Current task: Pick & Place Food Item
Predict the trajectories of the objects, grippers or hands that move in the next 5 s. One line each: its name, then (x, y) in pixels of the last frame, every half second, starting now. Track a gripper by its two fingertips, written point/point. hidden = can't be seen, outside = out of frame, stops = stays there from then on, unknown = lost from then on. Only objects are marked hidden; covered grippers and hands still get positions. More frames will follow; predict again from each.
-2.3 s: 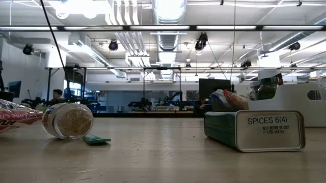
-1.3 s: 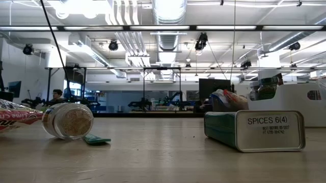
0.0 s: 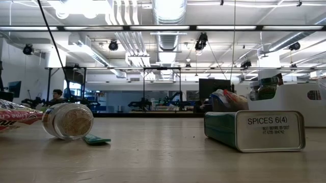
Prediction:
robot's left gripper: outside outside outside outside outside outside (73, 59)/(83, 49) (47, 80)/(47, 62) (39, 98)/(26, 77) (38, 116)/(33, 97) (32, 130)/(23, 112)
robot's right gripper: outside outside outside outside outside outside outside outside/(320, 18) (278, 6)/(285, 24) (278, 1)/(285, 21) (278, 1)/(285, 21)

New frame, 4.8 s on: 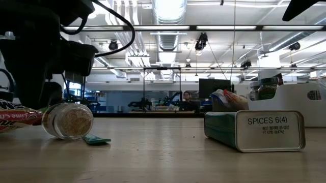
pink and green noodle packet: (9, 116) (10, 118) (17, 104) (48, 32) hidden hidden (146, 4) (147, 2) (147, 1) (149, 1) (168, 14)
robot's left gripper: (37, 126)/(31, 107) (24, 132)/(17, 123) (19, 120)/(19, 120) outside outside outside outside outside outside outside outside
robot's right gripper: (278, 1)/(285, 21) (278, 1)/(284, 21) outside/(284, 20) outside outside outside outside outside outside outside outside

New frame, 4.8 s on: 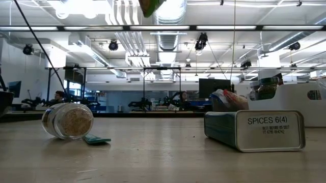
pink and green noodle packet: (150, 2) (195, 33) (225, 64) (252, 85) (249, 95) (245, 99) (244, 100) (244, 99) (244, 98) stops
robot's left gripper: outside outside (118, 2)/outside outside (110, 2)/outside (110, 2)/outside (109, 4)/outside (107, 6)/outside (101, 14)/outside (83, 57)/(66, 40) (92, 83)/(56, 73)
robot's right gripper: outside (189, 20)/(189, 20) (219, 51)/(219, 51) (248, 71)/(248, 71) (247, 86)/(248, 86) (243, 94)/(243, 93) (247, 98)/(247, 97) (243, 95)/(244, 95) (243, 90)/(250, 86) (237, 66)/(246, 65) (239, 48)/(247, 50)

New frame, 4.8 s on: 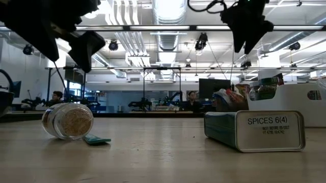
clear jar of brown spice: (67, 121) (67, 121) (67, 121) (66, 121) (81, 74) hidden hidden hidden hidden hidden hidden
robot's left gripper: (89, 72)/(57, 61) (91, 97)/(42, 94) (88, 120)/(33, 126) (72, 133)/(41, 137) (79, 105)/(56, 98) outside outside outside outside outside outside
robot's right gripper: (237, 54)/(246, 55) (244, 34)/(253, 40) (253, 22)/(261, 31) (253, 22)/(262, 31) (251, 18)/(259, 28) outside outside outside outside outside outside

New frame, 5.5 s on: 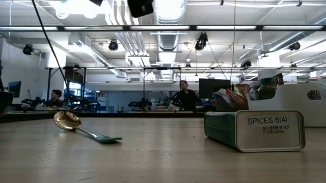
clear jar of brown spice: hidden hidden (251, 115) (238, 116) (226, 116) (214, 116) (208, 116) (209, 116) (211, 116) stops
robot's left gripper: outside outside outside (144, 29)/outside (141, 48)/(149, 15) (163, 66)/(177, 45) (191, 96)/(208, 89) (196, 115)/(216, 112) (201, 112)/(216, 110) (203, 122)/(213, 122) (201, 123)/(221, 120)
robot's right gripper: outside (242, 18)/(241, 20) (238, 20)/(237, 21) (236, 16)/(232, 25) (248, 48)/(230, 57) (245, 77)/(230, 83) (242, 27)/(235, 44) (239, 26)/(233, 43) (237, 29)/(231, 45) stops

